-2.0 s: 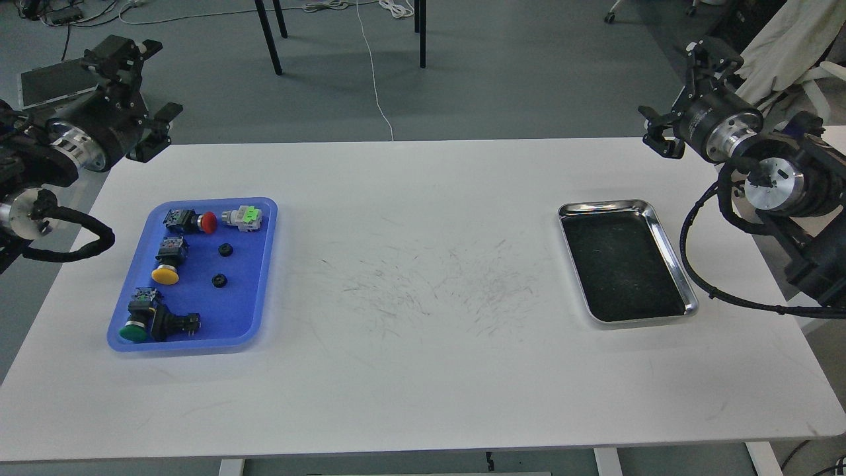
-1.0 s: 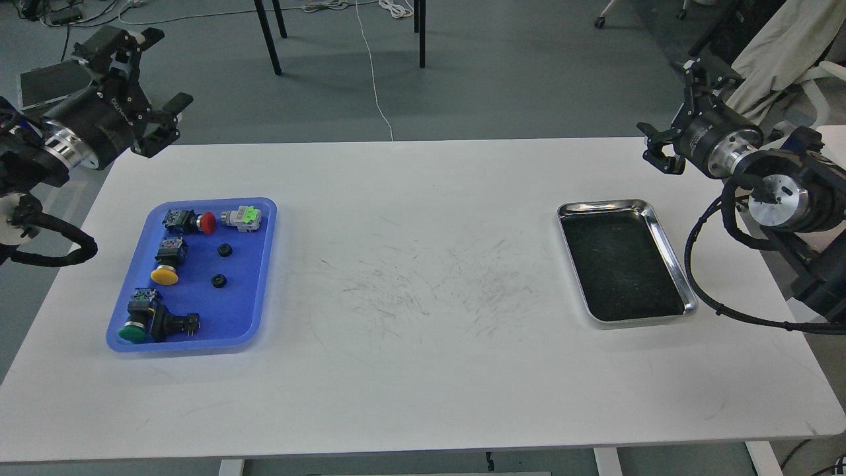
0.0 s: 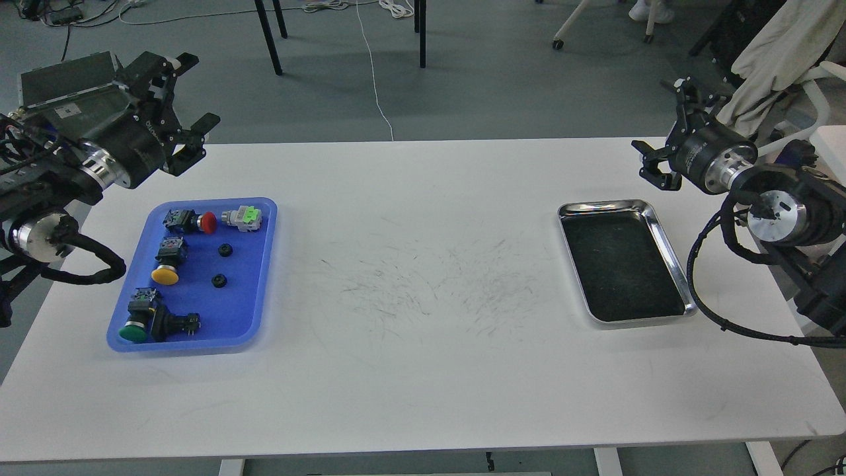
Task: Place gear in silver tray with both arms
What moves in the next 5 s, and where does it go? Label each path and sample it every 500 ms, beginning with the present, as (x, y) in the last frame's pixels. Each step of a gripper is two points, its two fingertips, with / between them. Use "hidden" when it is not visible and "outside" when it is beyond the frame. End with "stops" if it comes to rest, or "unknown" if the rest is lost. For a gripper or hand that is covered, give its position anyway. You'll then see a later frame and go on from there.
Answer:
robot's left gripper: (192, 59)/(214, 114) (193, 67)/(212, 121) (189, 78)/(204, 131) (208, 108)/(196, 148) (218, 146)/(190, 168) (249, 199)/(215, 202) (245, 222)/(211, 219) (243, 245)/(210, 238) (245, 241)/(213, 235) (250, 242)/(222, 236) (244, 248)/(219, 242)

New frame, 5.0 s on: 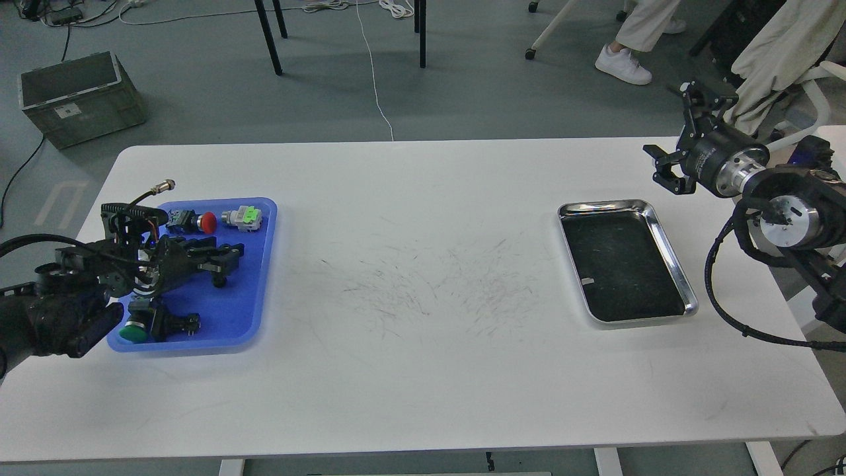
small black gear: (225, 249) (228, 250) (220, 251) (204, 249) (207, 227) (259, 204) (362, 216) (460, 243) (459, 252) (458, 264) (468, 285)
robot's left gripper: (244, 248)/(219, 242) (237, 257)/(223, 253) (230, 257)/(221, 255) (200, 248)/(195, 247) (208, 234)/(205, 234) (242, 189)/(240, 189) (357, 207)/(355, 206) (469, 241)/(467, 239) (465, 249)/(463, 247) (458, 261)/(455, 259) (473, 284)/(469, 281)
robot's right gripper: (673, 88)/(651, 144) (668, 92)/(648, 147) (667, 94)/(647, 149) (667, 94)/(647, 149) (671, 99)/(651, 154) (670, 96)/(651, 151) (669, 92)/(650, 147) (676, 84)/(659, 140) (672, 72)/(658, 129) (704, 61)/(684, 119) (701, 63)/(683, 121)

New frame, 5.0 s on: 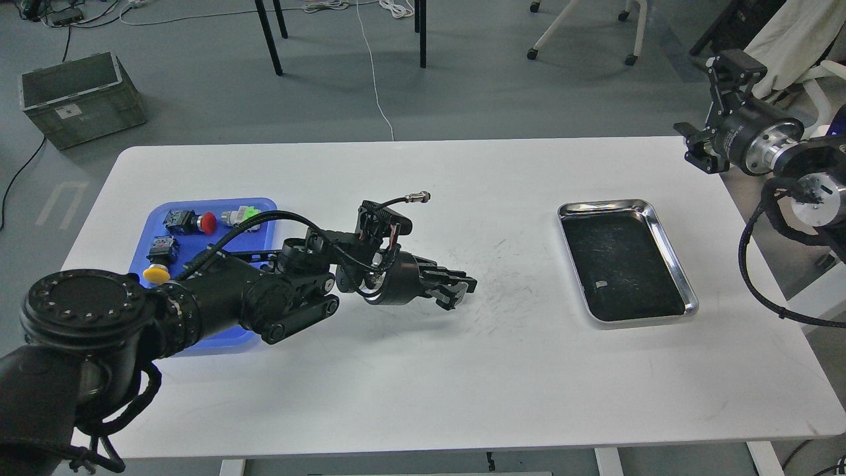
small black gear: (468, 286) (473, 287) (475, 301) (473, 312) (471, 323) stops
robot's left gripper: (473, 284)/(470, 281) (480, 285)/(472, 280) (483, 287)/(470, 279) (494, 267)/(472, 259) (508, 181)/(475, 182) (335, 66)/(310, 90) (203, 42)/(187, 79) (127, 20)/(137, 72) outside/(120, 54) outside/(115, 51) outside/(110, 52)
robot's right gripper: (701, 63)/(683, 121) (695, 66)/(677, 124) (696, 79)/(683, 136) (697, 83)/(685, 140) (684, 96)/(688, 149) (634, 102)/(655, 145) (601, 109)/(634, 142) (551, 121)/(589, 145) (500, 198)/(545, 188) (481, 286)/(510, 251) (482, 318)/(504, 281)

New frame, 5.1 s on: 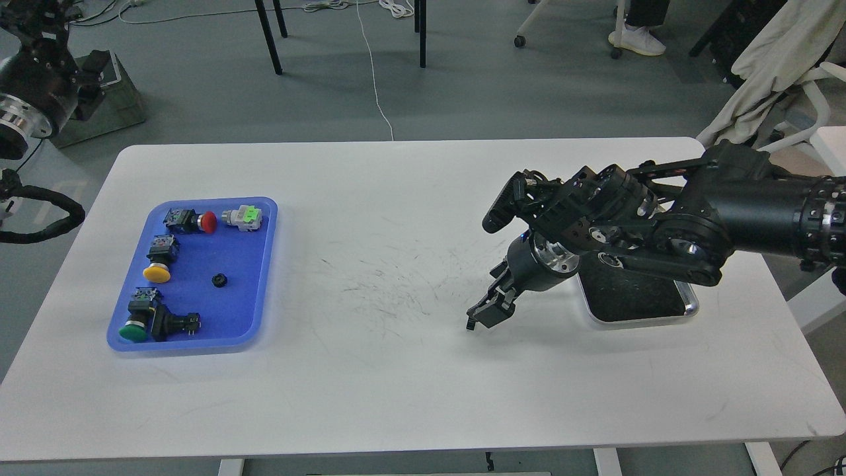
small black gear: (471, 323) (471, 323) (471, 323) (471, 323) (471, 323) (471, 324) (473, 327) (475, 329) (479, 322) (505, 283) (581, 250)
robot's left gripper: outside/(104, 51) outside/(91, 48) outside/(74, 45) outside/(70, 45) outside/(70, 45) outside/(70, 45) outside/(71, 47) outside/(73, 54) (47, 6)/(80, 65) (49, 15)/(82, 72) (51, 20)/(83, 77)
robot's right gripper: (480, 316)/(501, 280) (468, 339)/(486, 303) (466, 344)/(483, 311) (462, 341)/(476, 313) (464, 341)/(477, 315) (465, 340)/(476, 318) (469, 337)/(477, 320) (473, 333)/(478, 322) (478, 325)/(479, 324) (499, 287)/(499, 286) (623, 215)/(624, 214)

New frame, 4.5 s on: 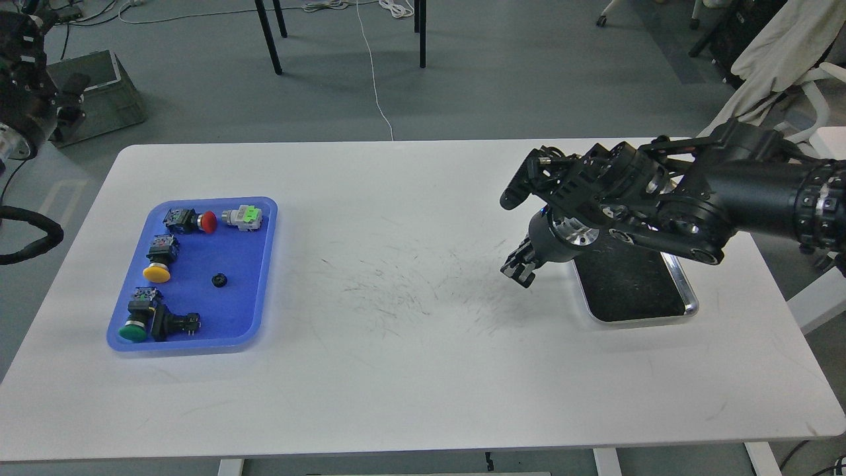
small black gear: (513, 272) (589, 247) (658, 224) (639, 226) (626, 230) (612, 226) (597, 226) stops
robot's left gripper: (50, 16)/(82, 73) (51, 21)/(83, 78) (35, 18)/(69, 76) (19, 19)/(56, 77) (18, 19)/(56, 77) (16, 15)/(55, 74) (6, 15)/(45, 74) (9, 14)/(48, 74) (41, 17)/(72, 78) (143, 96)/(138, 140) (205, 169)/(181, 189)
robot's right gripper: (506, 278)/(507, 277) (632, 213)/(633, 213) (664, 223)/(665, 223) (642, 226)/(644, 225) (626, 232)/(636, 225) (616, 228)/(637, 215) (596, 198)/(630, 186) (647, 99)/(680, 110) (752, 28)/(756, 71) (833, 7)/(806, 63) outside/(822, 74)

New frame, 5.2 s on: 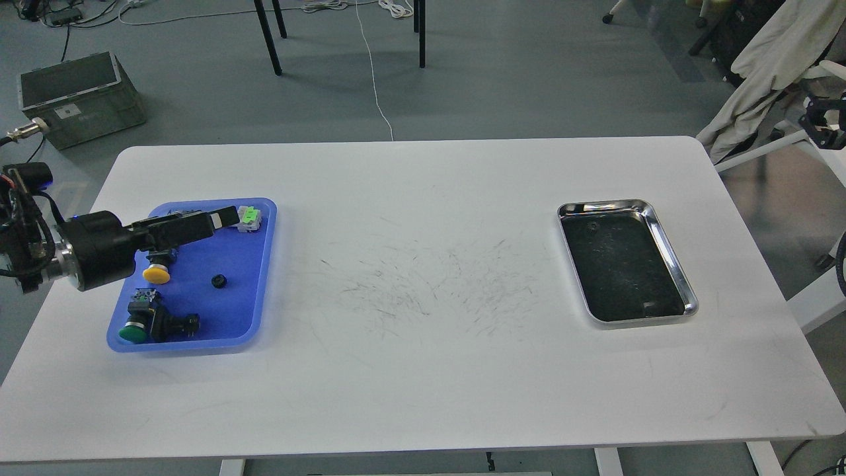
small black gear: (219, 280) hidden hidden (219, 280) (219, 280) (219, 280) (223, 280) (222, 259) (220, 222) (217, 184) (352, 177)
robot's left gripper: (235, 209)/(205, 215) (250, 254)/(216, 245) (242, 266)/(210, 249) (236, 281)/(212, 267) (235, 281)/(213, 269) (235, 282)/(218, 273) (238, 286)/(224, 278) (231, 286)/(227, 284) (182, 268)/(178, 266) (203, 198)/(200, 197) (358, 163)/(356, 162)
robot's right gripper: outside/(812, 80) (822, 29)/(772, 89) (824, 33)/(775, 92) (826, 33)/(776, 92) (829, 33)/(779, 92) (833, 34)/(783, 93) (839, 34)/(789, 94) (842, 39)/(793, 98) (838, 43)/(789, 101) (832, 46)/(785, 104) (827, 47)/(783, 105)

